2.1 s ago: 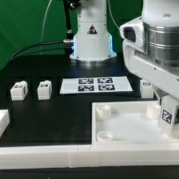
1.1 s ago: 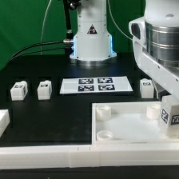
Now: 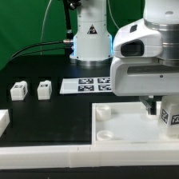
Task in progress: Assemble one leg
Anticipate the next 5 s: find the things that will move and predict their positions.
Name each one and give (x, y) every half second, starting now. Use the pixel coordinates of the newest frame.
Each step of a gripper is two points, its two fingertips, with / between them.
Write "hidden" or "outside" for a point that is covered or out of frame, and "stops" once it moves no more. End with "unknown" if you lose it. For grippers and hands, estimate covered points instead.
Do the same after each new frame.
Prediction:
gripper: (157, 114)/outside (160, 114)/outside (157, 114)/outside (151, 117)/outside (154, 115)/outside (162, 114)/outside (159, 113)/(177, 114) (161, 111)/(174, 116) (168, 109)/(175, 116) (165, 106)/outside (157, 109)/outside

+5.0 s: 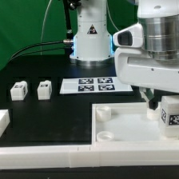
gripper: (157, 109)/outside (156, 113)/outside (162, 114)/outside (163, 114)/outside (160, 113)/(177, 115) (164, 111)/(175, 117) (166, 109)/(177, 119) (157, 108)/outside (155, 112)/outside (153, 116)/outside (160, 116)/outside

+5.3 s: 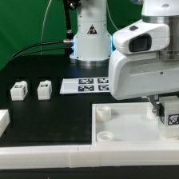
gripper: (163, 115)/outside (163, 113)/outside (163, 113)/(177, 117) (164, 112)/(176, 119) (156, 110)/outside (152, 114)/outside (157, 119)/outside (163, 118)/outside (165, 118)/outside (162, 115)/outside (162, 114)/(177, 118)

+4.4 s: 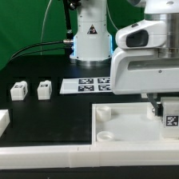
gripper: (163, 116)/outside (161, 115)/(177, 118) (165, 113)/(175, 119) (163, 110)/outside (156, 113)/outside (155, 116)/outside (156, 118)/outside (164, 117)/outside (162, 113)/outside (162, 112)/(175, 118) (165, 111)/(171, 118)

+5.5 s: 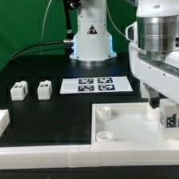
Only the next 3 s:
white table leg with tags: (170, 119) (170, 119) (170, 119) (170, 119) (169, 119) (163, 118) (159, 118)
white square tabletop: (137, 125) (137, 125) (137, 125) (137, 125) (136, 125) (130, 124) (126, 123)
gripper: (158, 109)/(177, 123) (155, 111)/outside (154, 114)/outside (155, 116)/outside (163, 115)/outside (159, 114)/(177, 116) (148, 111)/(164, 117)

